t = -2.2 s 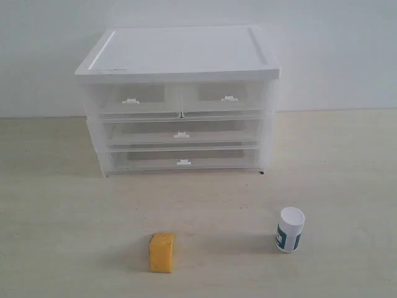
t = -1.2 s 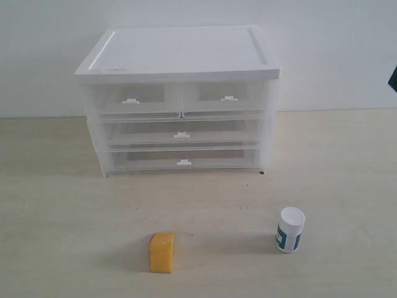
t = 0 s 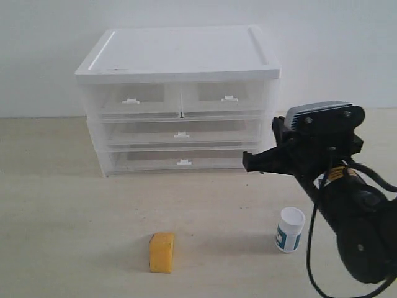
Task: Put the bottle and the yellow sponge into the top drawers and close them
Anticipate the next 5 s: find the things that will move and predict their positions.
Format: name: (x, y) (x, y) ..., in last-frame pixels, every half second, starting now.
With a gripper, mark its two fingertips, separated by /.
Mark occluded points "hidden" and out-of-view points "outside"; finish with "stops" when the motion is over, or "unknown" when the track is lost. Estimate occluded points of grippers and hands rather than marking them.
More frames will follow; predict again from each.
small clear plastic drawer: (224, 97) (224, 97) (224, 97) (224, 97) (224, 97) (224, 97) (224, 97) (224, 97) (225, 99) (229, 108) (231, 114)
robot's right gripper: (276, 124)/(276, 124) (242, 121)/(242, 121) (215, 104)/(256, 103) (212, 113)/(250, 112) (221, 107)/(260, 107) (220, 106)/(258, 107) (207, 105)/(245, 103) (211, 98)/(250, 96) (223, 99)/(239, 99) (219, 117)/(237, 116) (223, 129)/(242, 128)

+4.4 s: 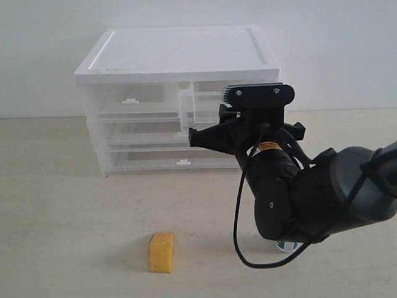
small clear plastic drawer: (229, 106) (230, 113) (232, 120) stops
robot's right gripper: (221, 112)/(238, 111) (223, 127)/(241, 126) (198, 149)/(248, 145) (191, 173)/(244, 164) (190, 208)/(191, 207) (209, 266)/(209, 266) (307, 246)/(307, 246) (301, 218)/(327, 189) (279, 228)/(306, 200) (272, 238)/(298, 213) (274, 235)/(294, 216)

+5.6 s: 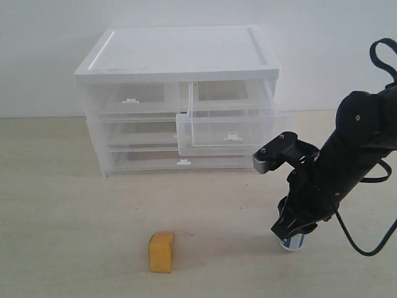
white bottle with teal label: (293, 229) (293, 211) (247, 155) (226, 97) (217, 67) (222, 86) (224, 97) (220, 106) (214, 120) stops
robot's right gripper: (281, 236)/(294, 223) (284, 220)/(290, 201) (243, 161)/(245, 138) (221, 105)/(226, 82) (212, 70)/(220, 55) (217, 88)/(226, 82) (219, 89)/(230, 88) (215, 89)/(234, 86) (232, 65)/(236, 63) (226, 64)/(226, 64) (217, 82)/(217, 82)

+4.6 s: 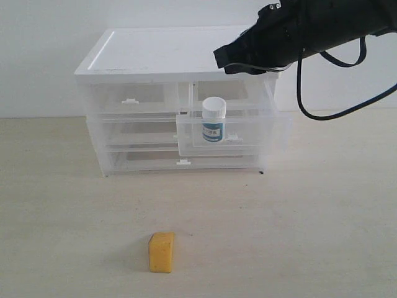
white bottle with teal label: (214, 120) (214, 120) (218, 119) (236, 128) stops
robot's right gripper: (226, 65)/(226, 65) (215, 86)/(215, 86) (221, 96)/(221, 96) (261, 98)/(261, 98) (274, 69)/(274, 69) (296, 82)/(296, 82) (258, 143)/(258, 143) (263, 112)/(264, 96) (233, 126)/(232, 110) (222, 137)/(222, 107) (218, 130)/(219, 117)

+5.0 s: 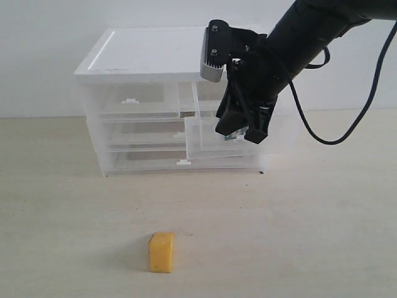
white bottle with teal label: (238, 128) (235, 122) (233, 116) (231, 113) (230, 115) (229, 110) (227, 99) (226, 92) stops
small clear plastic drawer: (238, 121) (236, 117) (234, 113) (233, 112) (233, 113) (230, 109) (226, 102) (224, 97) stops
robot's right gripper: (218, 130)/(219, 117) (216, 121)/(216, 118) (217, 108)/(217, 101) (214, 101)/(225, 71) (229, 114)/(230, 113) (230, 123)/(231, 123) (227, 92)/(227, 92) (223, 91)/(224, 90) (263, 109)/(263, 109) outside outside

